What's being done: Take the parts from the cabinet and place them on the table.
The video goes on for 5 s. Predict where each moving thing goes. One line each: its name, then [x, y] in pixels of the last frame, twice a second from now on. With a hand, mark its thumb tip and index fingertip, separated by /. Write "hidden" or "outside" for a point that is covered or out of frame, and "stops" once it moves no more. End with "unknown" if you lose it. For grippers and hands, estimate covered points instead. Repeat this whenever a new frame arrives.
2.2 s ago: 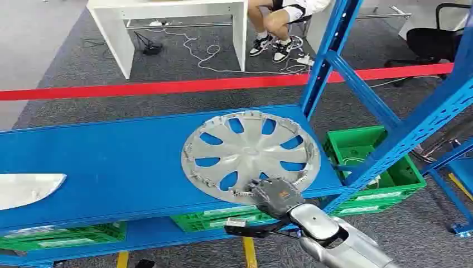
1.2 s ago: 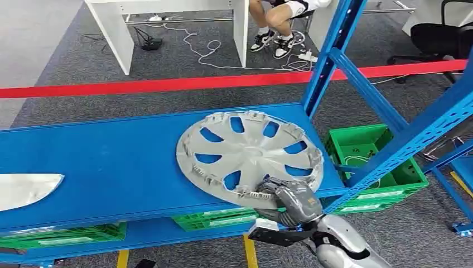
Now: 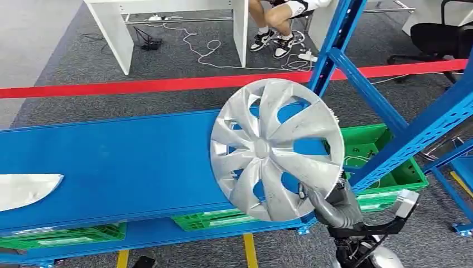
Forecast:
silver plastic hubcap: [276, 150] [282, 150] [283, 147] [282, 141] [281, 138] [275, 140] [270, 142] [269, 143] [268, 143] [275, 142] [301, 144]
right robot hand: [304, 187]/[318, 176] [310, 188]/[325, 178] [316, 199]/[332, 185] [329, 218]/[346, 199] [343, 230]/[361, 207] [338, 228]/[355, 206] [334, 225]/[350, 204] [333, 224]/[349, 204] [332, 223]/[348, 203] [339, 224]/[356, 204] [360, 229]/[378, 209]

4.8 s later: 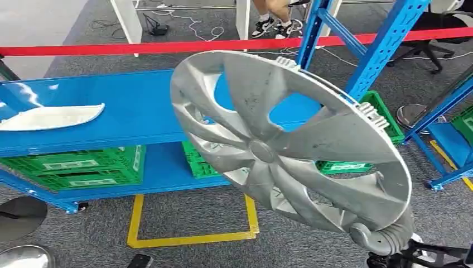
silver plastic hubcap: [290, 142] [319, 147] [335, 155] [344, 152] [346, 151] [346, 150] [343, 149] [341, 150] [340, 151] [333, 150] [324, 149]
right robot hand: [352, 227]/[370, 206] [372, 234]/[391, 214] [383, 242]/[404, 223] [389, 241]/[410, 222] [389, 241]/[411, 221] [388, 240]/[410, 220] [385, 238]/[406, 219] [383, 238]/[404, 218] [383, 239]/[404, 220] [378, 238]/[398, 218] [371, 237]/[392, 217]

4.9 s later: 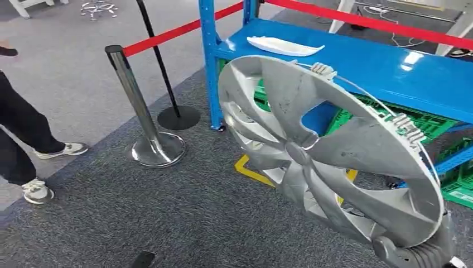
silver plastic hubcap: [330, 151] [302, 139] [297, 138] [332, 135] [366, 133] [375, 116] [369, 120] [364, 123] [362, 124] [360, 127] [357, 130]
right robot hand: [376, 240]/[397, 220] [351, 225]/[371, 205] [348, 221]/[369, 201] [372, 221]/[395, 202] [410, 221]/[432, 203] [412, 205]/[436, 187] [408, 208]/[432, 190] [406, 210]/[430, 192] [407, 212]/[430, 194] [405, 214]/[428, 196] [404, 216]/[426, 197]

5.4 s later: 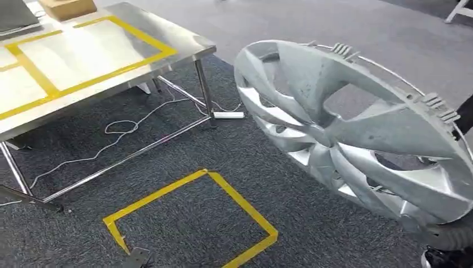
silver plastic hubcap: [356, 132] [358, 127] [361, 132] [369, 130] [377, 128] [386, 127] [410, 134] [388, 129] [374, 116] [368, 113] [366, 112]
right robot hand: [402, 218]/[425, 198] [401, 217]/[426, 197] [404, 222]/[428, 202] [403, 214]/[429, 196] [401, 207]/[430, 190] [400, 199]/[432, 184] [430, 207]/[459, 184] [433, 198]/[460, 169] [432, 192]/[465, 161] [430, 192]/[466, 160] [426, 190]/[463, 158]

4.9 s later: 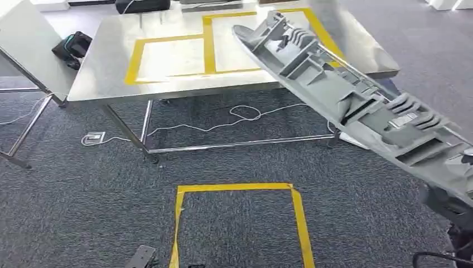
silver plastic hubcap: [365, 113] [367, 114] [366, 116] [362, 119] [357, 122] [357, 124] [361, 124] [371, 124] [399, 129] [421, 147] [421, 175]
right robot hand: [426, 190]/[463, 159] [428, 192]/[463, 161] [426, 193]/[461, 160] [421, 193]/[456, 158] [416, 193]/[450, 156] [415, 192]/[441, 155] [416, 191]/[441, 156] [419, 190]/[452, 155] [430, 188]/[461, 161] [439, 197]/[457, 177] [428, 216]/[427, 200]

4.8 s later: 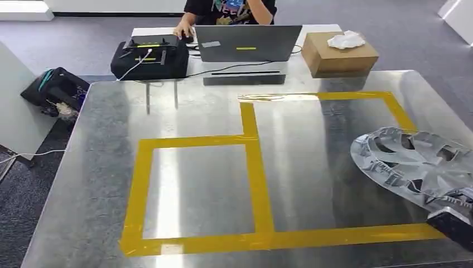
silver plastic hubcap: [428, 171] [409, 180] [387, 173] [365, 167] [345, 160] [329, 154] [329, 155] [329, 155] [330, 155] [324, 153] [311, 140]
right robot hand: [441, 212]/[443, 198] [409, 223]/[402, 204] [384, 218]/[378, 199] [359, 214]/[353, 194] [345, 208]/[334, 183] [339, 202]/[326, 172] [363, 201]/[361, 160] [383, 199]/[389, 150] outside outside outside

